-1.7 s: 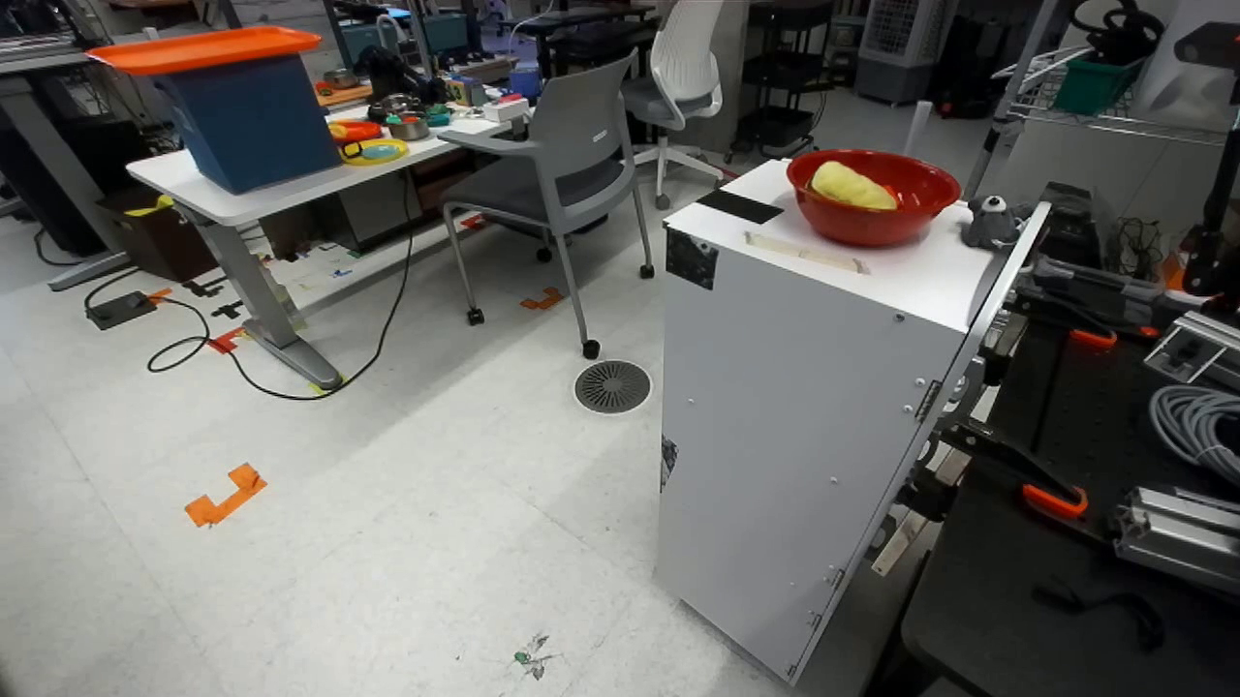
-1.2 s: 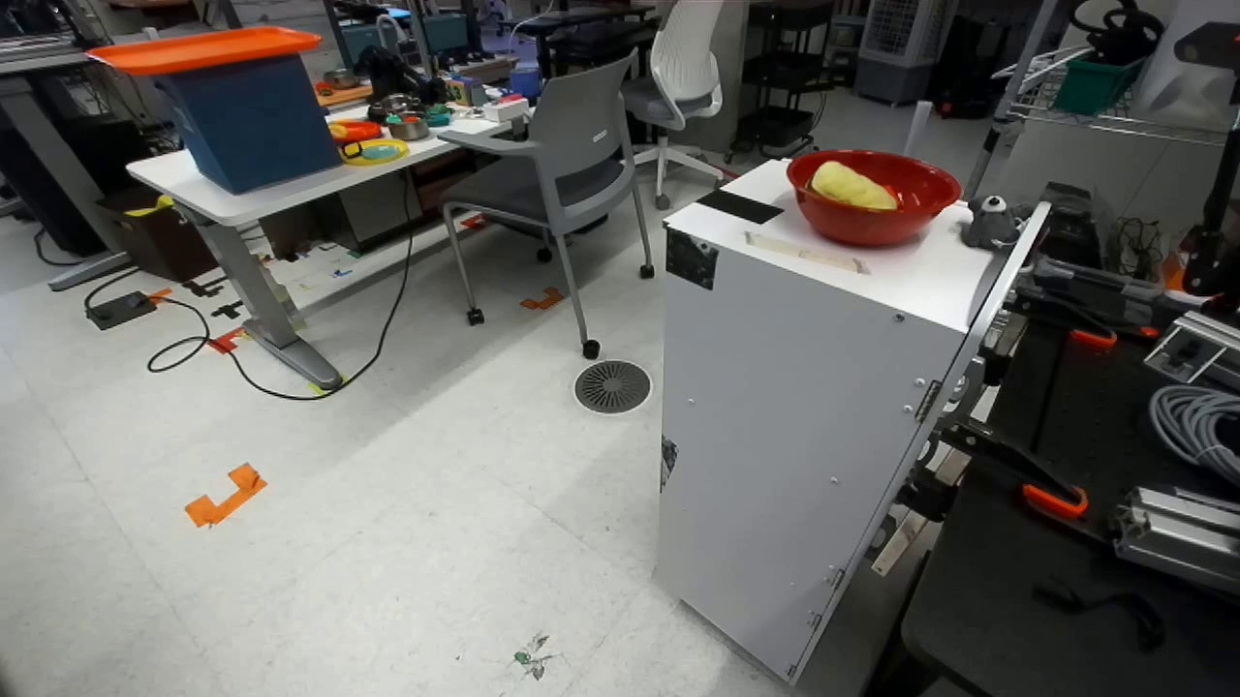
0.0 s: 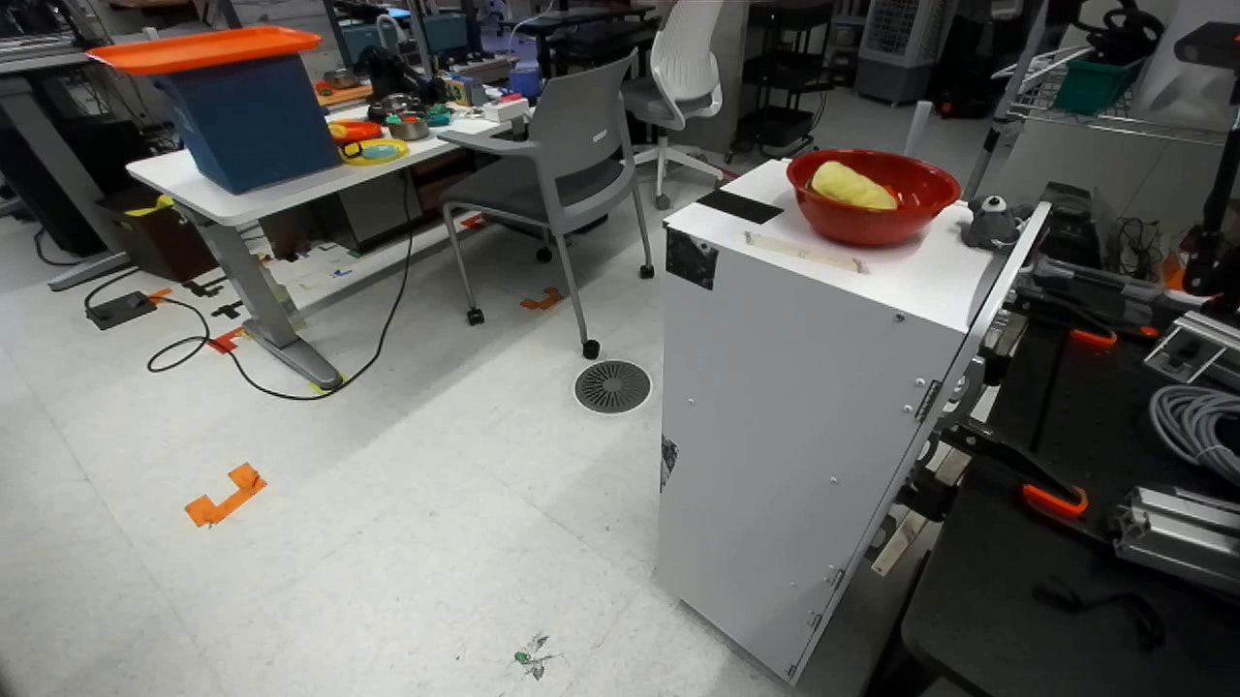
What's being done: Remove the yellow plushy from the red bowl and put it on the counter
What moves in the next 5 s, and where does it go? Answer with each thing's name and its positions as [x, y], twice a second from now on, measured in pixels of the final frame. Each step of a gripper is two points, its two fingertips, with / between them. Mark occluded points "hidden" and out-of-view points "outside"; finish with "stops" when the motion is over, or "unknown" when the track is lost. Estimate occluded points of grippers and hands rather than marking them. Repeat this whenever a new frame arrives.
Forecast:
black robot gripper: outside outside [901, 23]/[975, 12] [917, 68]/[992, 52] [911, 124]/[986, 103] [854, 89]/[935, 72] [854, 104]/[932, 85] [856, 119]/[929, 98] [856, 129]/[920, 101] stops

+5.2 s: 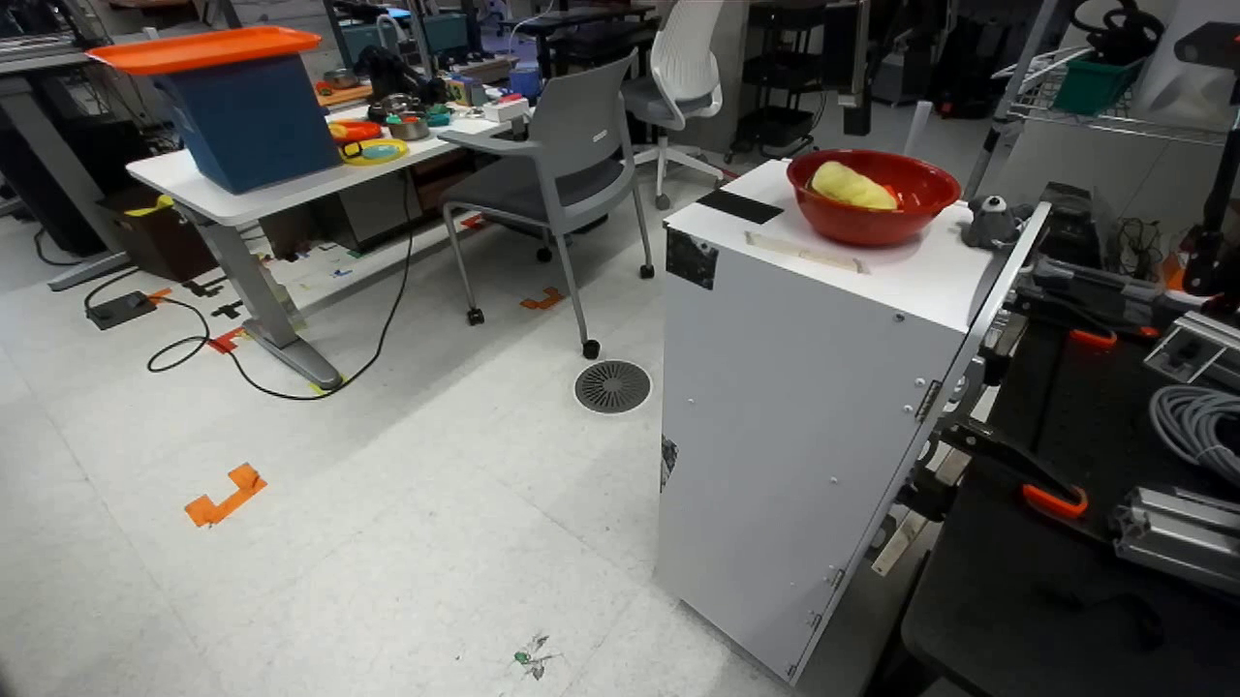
black robot gripper: [856, 134]/[914, 103] [860, 137]/[909, 104] [835, 153]/[872, 116] [825, 165]/[858, 128] [814, 168]/[852, 132] [804, 170]/[848, 134] [794, 172]/[843, 136] [788, 174]/[838, 139] [783, 178]/[833, 141] stops

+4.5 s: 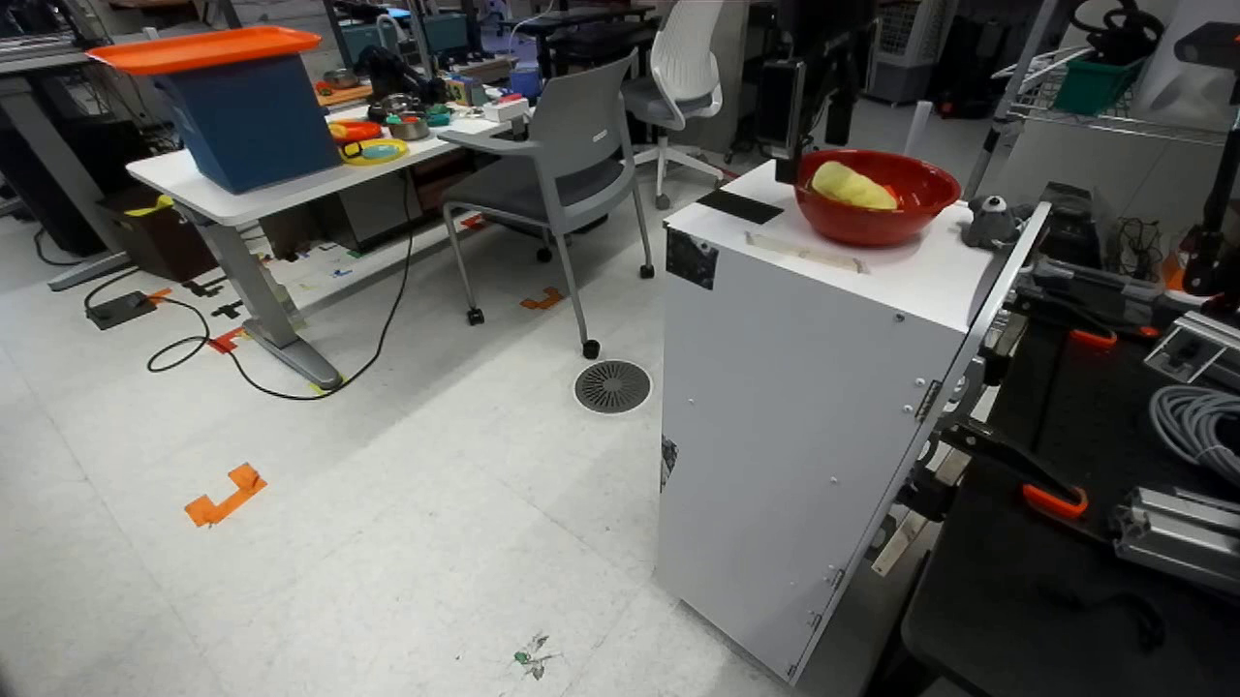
black robot gripper: [787, 182]/[835, 145] [785, 186]/[836, 149] [783, 190]/[837, 153] [785, 193]/[839, 156] [788, 196]/[839, 160] [798, 197]/[830, 170] [794, 197]/[835, 168] [788, 189]/[847, 153] [809, 181]/[869, 143] [841, 178]/[903, 142] [865, 176]/[933, 149]

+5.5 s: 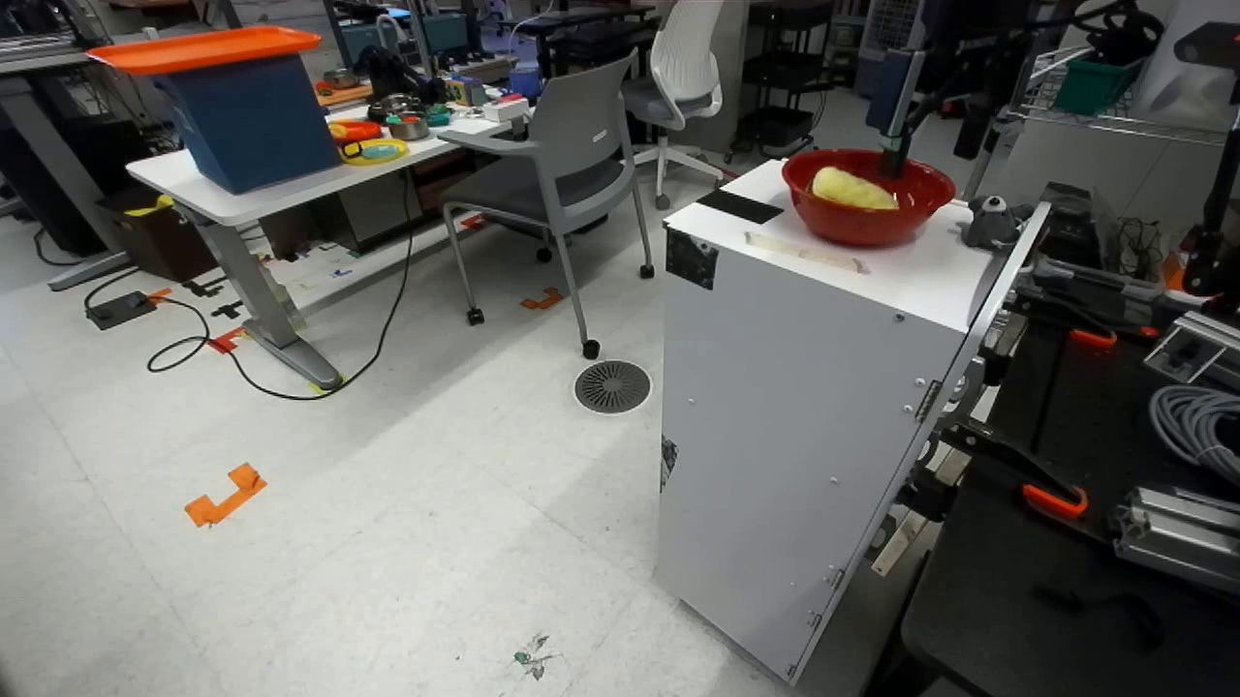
yellow plushy: [854, 192] [854, 192] [854, 192] [854, 192] [854, 192] [852, 191] [844, 191] [836, 190] [831, 190] stops
black robot gripper: [891, 174]/[965, 157] [893, 174]/[964, 155] [895, 174]/[963, 153] [893, 172]/[956, 149] [891, 170]/[950, 144] [884, 171]/[939, 144] [868, 177]/[918, 150] [852, 184]/[898, 157] [843, 184]/[887, 156] [838, 182]/[880, 151] [833, 180]/[874, 147]

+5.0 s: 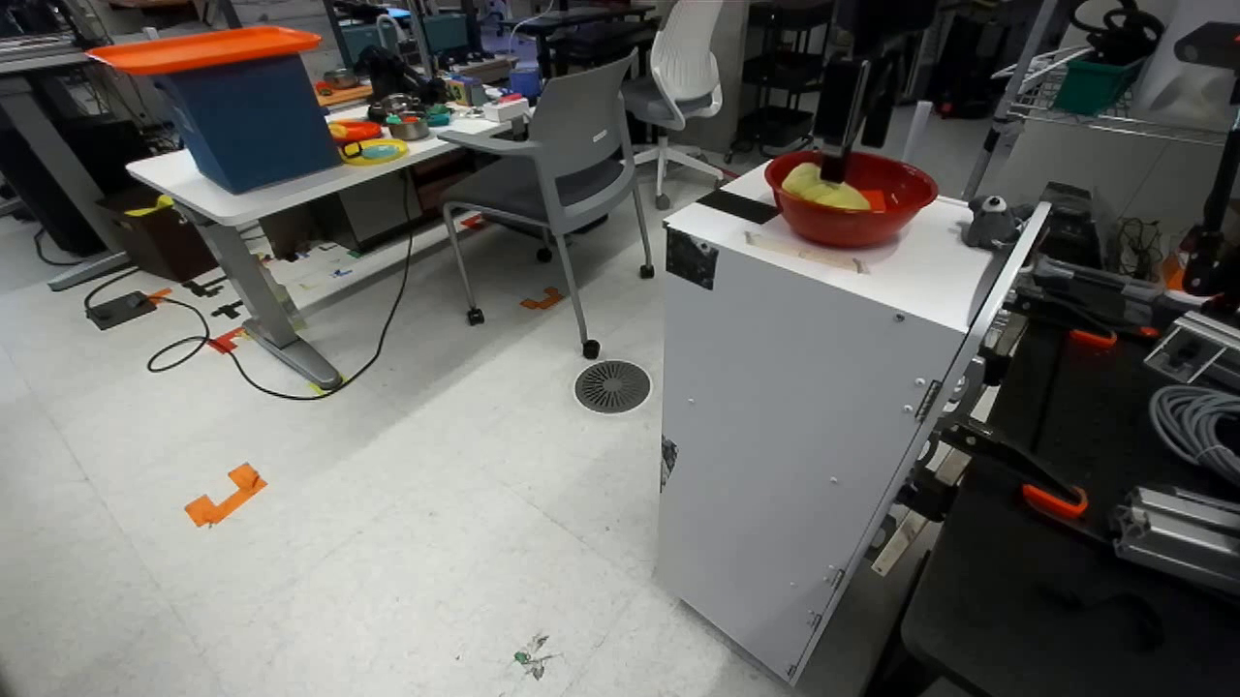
black robot gripper: [833, 180]/[874, 147] [840, 179]/[867, 156] [846, 178]/[859, 165] [843, 181]/[857, 167] [835, 183]/[865, 157] [831, 182]/[870, 149] [828, 182]/[867, 148] [825, 182]/[864, 147] [827, 182]/[864, 147] [831, 183]/[862, 153] [835, 184]/[860, 159]

